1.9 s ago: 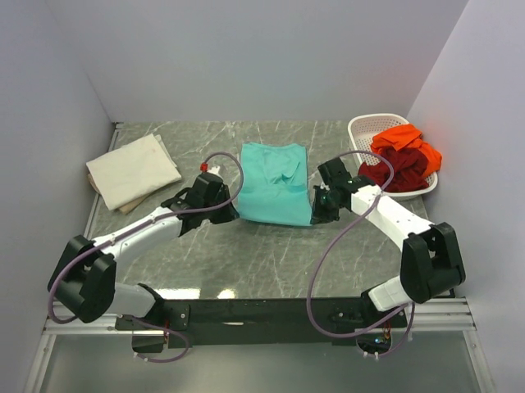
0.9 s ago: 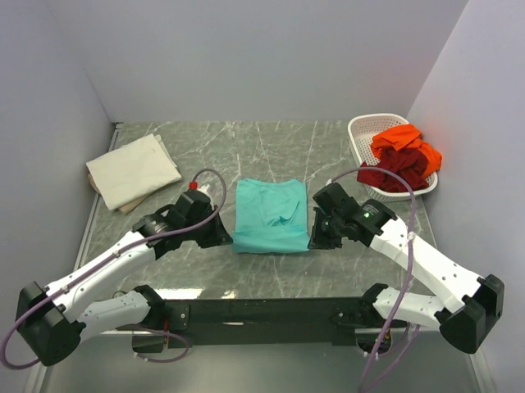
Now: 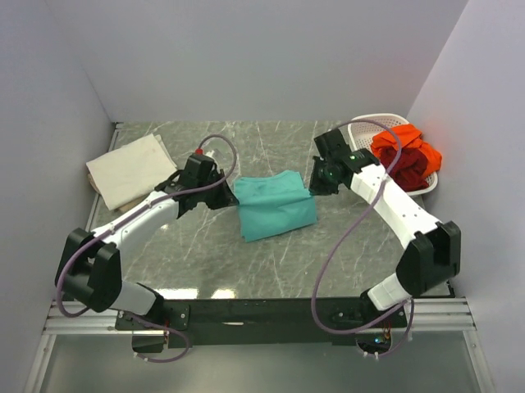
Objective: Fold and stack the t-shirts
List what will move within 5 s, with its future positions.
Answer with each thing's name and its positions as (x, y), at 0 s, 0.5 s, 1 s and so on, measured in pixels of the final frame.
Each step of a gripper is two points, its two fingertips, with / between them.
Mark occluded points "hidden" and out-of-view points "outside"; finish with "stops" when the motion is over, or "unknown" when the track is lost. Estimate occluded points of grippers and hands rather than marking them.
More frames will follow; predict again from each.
teal t-shirt: (276, 205) (273, 192) (270, 194) (273, 209) (272, 227) (269, 245) (272, 252) (275, 249) (276, 247) (276, 241) (278, 239)
robot's left gripper: (238, 202)/(238, 202) (235, 187)/(235, 187) (236, 202)/(236, 202) (238, 241)/(238, 241) (231, 268)/(231, 268) (225, 285)/(225, 285) (224, 275)/(224, 275) (228, 268)/(228, 268) (230, 256)/(230, 256) (230, 243)/(230, 243) (232, 230)/(232, 230)
robot's right gripper: (313, 193)/(313, 193) (308, 174)/(308, 174) (311, 196)/(311, 196) (309, 241)/(309, 241) (311, 266)/(311, 266) (309, 285)/(309, 285) (313, 277)/(313, 277) (316, 261)/(316, 261) (318, 244)/(318, 244) (316, 226)/(316, 226) (312, 212)/(312, 212)

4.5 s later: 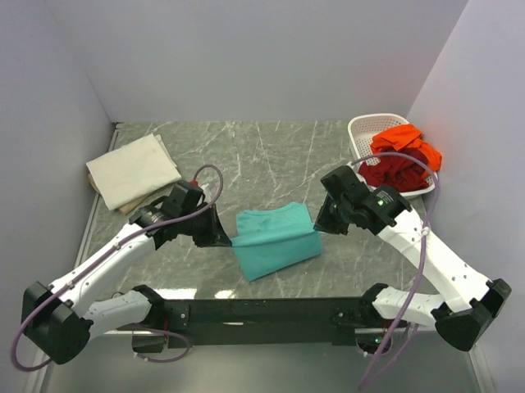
teal t-shirt: (276, 241) (278, 239) (281, 232) stops
robot's left gripper: (230, 243)/(230, 243) (232, 230)/(232, 230) (213, 196)/(233, 188) (221, 224)/(240, 215) (240, 223)/(257, 217) (244, 226)/(258, 221) (252, 223)/(253, 223) (253, 215)/(253, 215) (244, 224)/(244, 224) (229, 234)/(244, 228) (223, 243)/(244, 234)
robot's right gripper: (316, 226)/(316, 226) (312, 212)/(312, 212) (293, 173)/(314, 178) (297, 205)/(314, 207) (298, 212)/(315, 215) (305, 207)/(322, 211) (306, 209)/(315, 211) (308, 202)/(308, 202) (299, 192)/(299, 192) (287, 194)/(297, 196) (288, 182)/(305, 184)

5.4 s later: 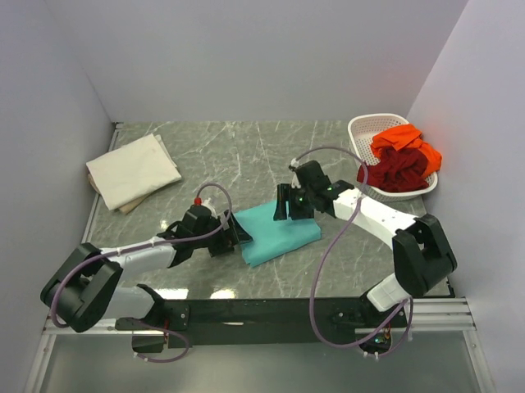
teal t-shirt: (278, 229) (276, 230) (270, 231) (256, 217) (223, 185) (187, 160) (161, 156) (141, 157) (138, 165) (131, 169) (131, 169)
robot's left gripper: (234, 248)/(252, 239) (246, 249)/(260, 237) (250, 245)/(251, 245) (234, 222)/(234, 222) (201, 187)/(201, 187) (168, 160)/(168, 160) (146, 153)/(146, 153) (123, 163)/(123, 162) (117, 174)/(117, 173) (97, 182)/(121, 167) (119, 163)/(146, 150)
robot's right gripper: (275, 218)/(291, 217) (273, 234)/(289, 234) (267, 235)/(282, 235) (277, 237)/(294, 237) (282, 234)/(299, 233) (284, 239)/(301, 238) (281, 240)/(297, 239) (279, 241)/(295, 240) (278, 242)/(294, 242) (278, 238)/(295, 238) (282, 226)/(299, 226)

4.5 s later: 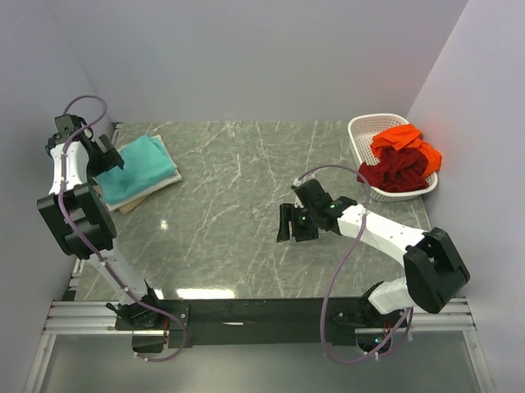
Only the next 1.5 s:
robot's left gripper: (98, 183)/(122, 168) (114, 163)/(142, 149) (185, 200)/(213, 193) (193, 209)/(220, 202)
robot's right gripper: (278, 239)/(295, 239) (282, 227)/(299, 226) (290, 219)/(307, 220) (300, 217)/(318, 219)

